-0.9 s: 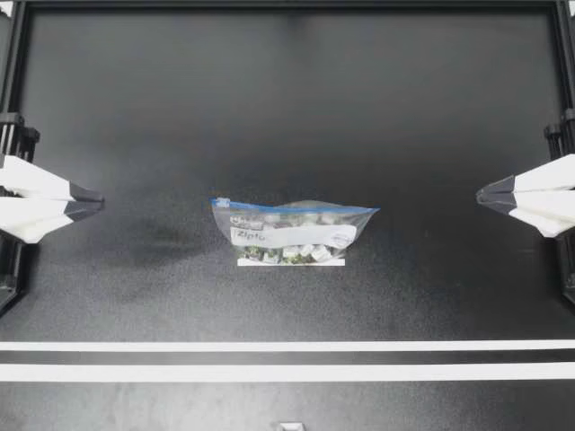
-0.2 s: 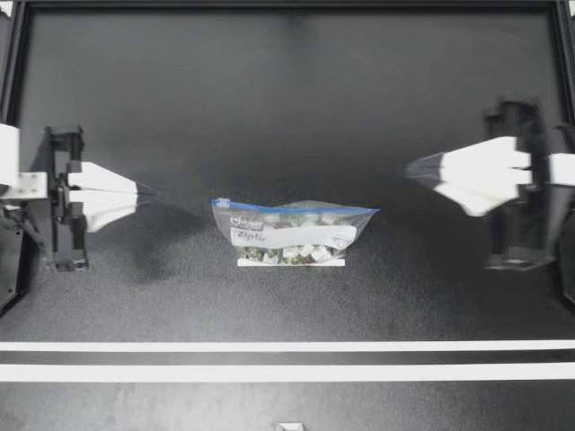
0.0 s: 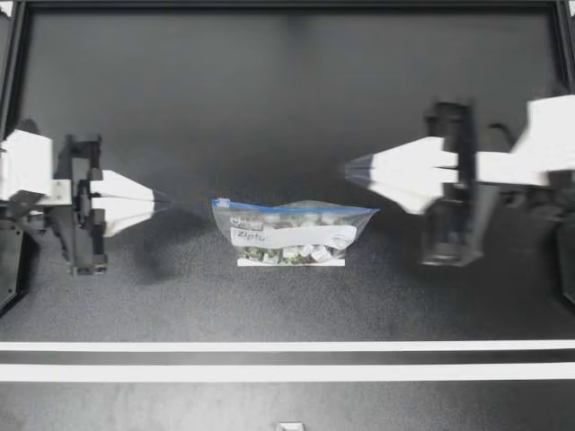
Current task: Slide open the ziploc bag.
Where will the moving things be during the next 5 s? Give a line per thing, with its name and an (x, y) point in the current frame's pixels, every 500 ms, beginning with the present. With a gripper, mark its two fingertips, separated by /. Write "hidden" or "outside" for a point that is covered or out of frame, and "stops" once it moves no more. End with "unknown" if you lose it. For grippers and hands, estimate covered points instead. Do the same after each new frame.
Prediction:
left gripper: (173, 201)/(173, 205) (199, 191)/(199, 216) (220, 192)/(221, 215) (225, 203)/(226, 212) (227, 207)/(227, 211) (228, 208)/(228, 212) (228, 209)/(228, 212) (227, 210)/(227, 213) (223, 211)/(223, 214) (217, 212)/(217, 216) (217, 213)/(217, 216)
right gripper: (344, 167)/(344, 173) (247, 171)/(247, 180) (222, 170)/(217, 198) (221, 181)/(217, 207) (221, 190)/(218, 213) (223, 198)/(221, 211) (244, 202)/(243, 208) (288, 202)/(288, 208) (340, 202)/(340, 208) (367, 202)/(367, 209) (371, 203)/(371, 209)

